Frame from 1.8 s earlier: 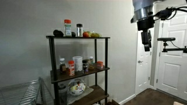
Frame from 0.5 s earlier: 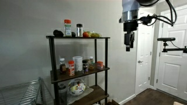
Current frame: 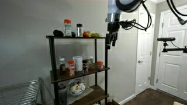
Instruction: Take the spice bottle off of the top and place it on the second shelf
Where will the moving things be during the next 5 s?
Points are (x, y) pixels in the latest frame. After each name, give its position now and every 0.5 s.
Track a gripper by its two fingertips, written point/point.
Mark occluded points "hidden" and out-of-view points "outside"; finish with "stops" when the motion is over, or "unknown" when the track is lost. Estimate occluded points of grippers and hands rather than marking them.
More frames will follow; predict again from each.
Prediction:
gripper: (114, 46)/(109, 49) (102, 42)/(96, 44) (97, 36)/(90, 38) (97, 36)/(89, 37) (97, 36)/(89, 37) (93, 33)/(84, 34) (87, 31)/(79, 31) (84, 29)/(75, 29) (82, 30)/(74, 30) (83, 29)/(74, 29) (80, 30)/(75, 30)

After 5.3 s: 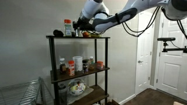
clear spice bottle with black cap: (77, 30) (78, 28) (84, 29) (90, 32) (96, 36) (103, 41) (105, 45) (107, 48) (107, 49) (101, 59) (96, 61)
gripper: (80, 30)/(75, 29) (81, 26)/(76, 25) (86, 28)/(81, 28) (92, 30)/(87, 30) (99, 35)/(94, 35) (105, 39)/(100, 39) (108, 45)/(104, 46) (109, 46)/(104, 47) (109, 47)/(104, 47) (104, 57)/(99, 57) (97, 60)/(93, 60)

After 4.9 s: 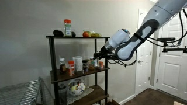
clear spice bottle with black cap: (97, 61) (93, 61) (90, 55) (90, 57) (89, 58) (89, 59) (90, 59) (90, 57) (89, 56) (90, 56) (89, 54)
gripper: (98, 60)/(94, 59) (94, 60)/(90, 59) (92, 54)/(88, 53) (92, 56)/(88, 55) (90, 58)/(86, 57) (90, 59)/(86, 58) (92, 58)/(89, 57) (92, 57)/(88, 55) (91, 55)/(88, 54) (92, 54)/(89, 53) (91, 52)/(87, 52)

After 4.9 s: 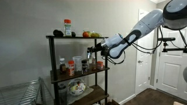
clear spice bottle with black cap: (89, 54) (89, 55) (91, 60) (91, 61) (91, 61) (91, 60) (91, 60) (92, 62) (92, 64) stops
gripper: (91, 53)/(88, 52) (91, 53)/(88, 53) (92, 59)/(89, 59) (92, 60)/(89, 60) (94, 55)/(91, 55) (93, 57)/(90, 57) (92, 58)/(89, 58) (92, 58)/(89, 58) (93, 57)/(89, 57) (94, 56)/(89, 55) (94, 55)/(89, 54)

